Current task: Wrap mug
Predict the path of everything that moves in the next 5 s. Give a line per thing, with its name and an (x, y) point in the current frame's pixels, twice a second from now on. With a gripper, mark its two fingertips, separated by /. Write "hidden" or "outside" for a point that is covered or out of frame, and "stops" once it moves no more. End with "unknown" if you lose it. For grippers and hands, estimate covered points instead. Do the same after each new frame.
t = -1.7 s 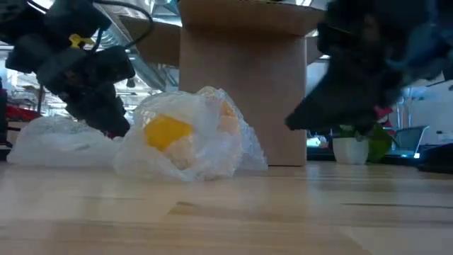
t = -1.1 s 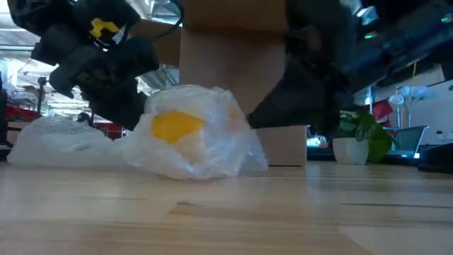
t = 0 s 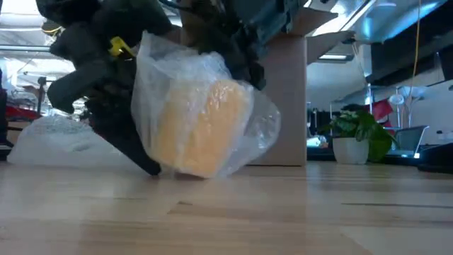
yellow mug in bubble wrap: (200, 119) (189, 122) (183, 123) (182, 123) (182, 124) (214, 100) (265, 60) (290, 4) hidden hidden hidden
left gripper: (159, 171)/(154, 174) (143, 161)/(139, 163) (131, 109)/(125, 111) (126, 77)/(121, 79) (124, 78)/(120, 80) (123, 79)/(119, 82) (123, 79)/(119, 82) (123, 79)/(119, 82) (125, 79)/(120, 81) (134, 85)/(130, 88) (146, 92)/(142, 95)
right gripper: (207, 84)/(212, 88) (203, 93)/(210, 96) (190, 73)/(197, 76) (192, 55)/(198, 59) (195, 72)/(201, 74) (217, 53)/(224, 55) (259, 3)/(267, 4) outside outside outside (241, 81)/(248, 83)

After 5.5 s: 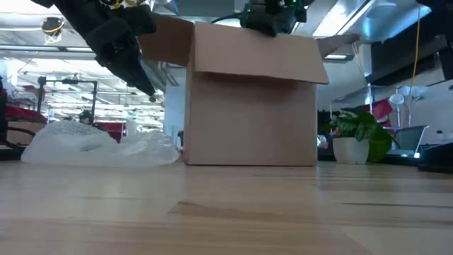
open cardboard box: (251, 91) (248, 90) (246, 89) (244, 88) (244, 88) (244, 88) (244, 88) (242, 89) stops
left gripper: (155, 92)/(151, 96) (156, 90)/(152, 93) (157, 88)/(153, 91) (153, 84)/(149, 86) (121, 59)/(117, 62) (96, 57)/(92, 60) (83, 60)/(79, 64) (79, 62)/(74, 66) (76, 65)/(72, 68) (92, 76)/(79, 74) (113, 95)/(52, 100)
right gripper: (251, 92)/(260, 94) outside outside outside outside outside (71, 90)/(81, 98) (96, 102)/(101, 107) (68, 77)/(74, 83) (38, 113)/(60, 115) (62, 113)/(84, 115)

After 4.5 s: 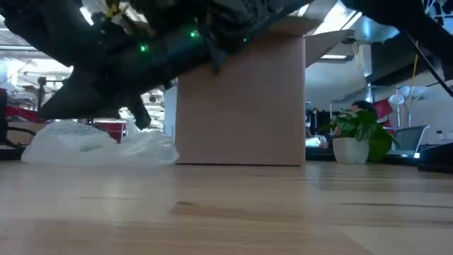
bubble wrap sheet: (98, 145) (98, 145) (98, 149) (98, 149) (96, 146) (145, 143) (234, 142) (226, 145) (195, 149) (190, 156) (191, 160)
left gripper: (92, 76)/(79, 74) (113, 95)/(52, 100) (100, 136)/(26, 136) (106, 145)/(81, 145) (88, 92)/(41, 86) outside outside outside outside outside outside
right gripper: (38, 113)/(60, 115) (62, 113)/(84, 115) (50, 139)/(81, 137) (59, 168)/(74, 163) (64, 164)/(74, 166) (241, 135)/(248, 137) (382, 122)/(400, 127) (271, 114)/(297, 121) (98, 107)/(131, 115) (45, 91)/(101, 111) (67, 84)/(115, 106)

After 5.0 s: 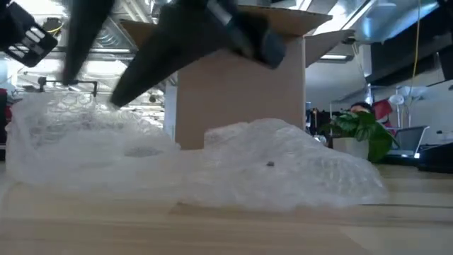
bubble wrap sheet: (191, 160) (191, 160) (191, 160) (204, 162) (225, 166) (237, 169) (237, 170) (242, 170) (251, 171) (268, 154) (265, 174)
left gripper: outside outside outside outside outside (112, 133)/(87, 136) (117, 130)/(100, 133) (116, 131)/(104, 135) (110, 136)/(102, 139) (103, 140)/(96, 143) outside
right gripper: (67, 84)/(115, 106) outside outside outside outside (256, 129)/(262, 130) (295, 61)/(301, 60) (336, 75)/(342, 74) (378, 144)/(384, 143) outside outside

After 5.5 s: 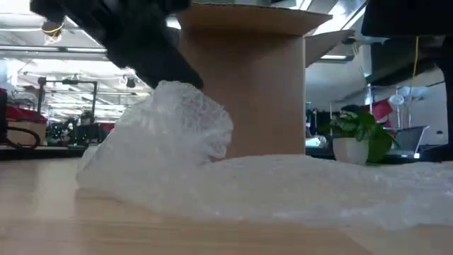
bubble wrap sheet: (258, 176) (255, 176) (241, 172) (234, 157) (202, 145) (216, 170) (218, 171) stops
left gripper: (202, 86)/(183, 98) (176, 135)/(151, 135) (96, 150)/(87, 151) (44, 140)/(35, 140) (119, 48)/(93, 47) (125, 59)/(119, 62) outside outside outside outside outside
right gripper: (428, 157)/(452, 161) (439, 170)/(452, 171) (439, 183)/(452, 184) (440, 172)/(452, 173) (449, 166)/(452, 167) (422, 167)/(449, 169) outside outside outside (156, 24)/(168, 33) (156, 24)/(168, 33)

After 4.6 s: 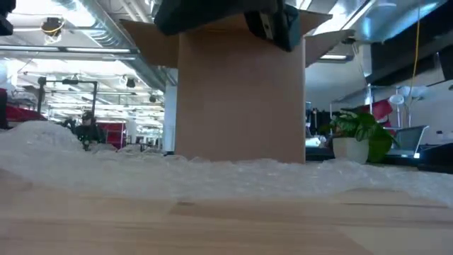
red and white mug: hidden hidden hidden hidden hidden (25, 50) (139, 89) (171, 99) (171, 114) (187, 119) (189, 121)
left gripper: outside outside outside outside outside (41, 7)/(32, 8) (156, 55)/(149, 56) (182, 68)/(175, 70) (194, 82)/(179, 82) (207, 86)/(193, 87) (205, 86)/(197, 86)
right gripper: (156, 24)/(168, 33) (156, 24)/(168, 33) (154, 22)/(166, 31) (155, 23)/(167, 32) (327, 112)/(338, 115) outside outside outside outside outside outside

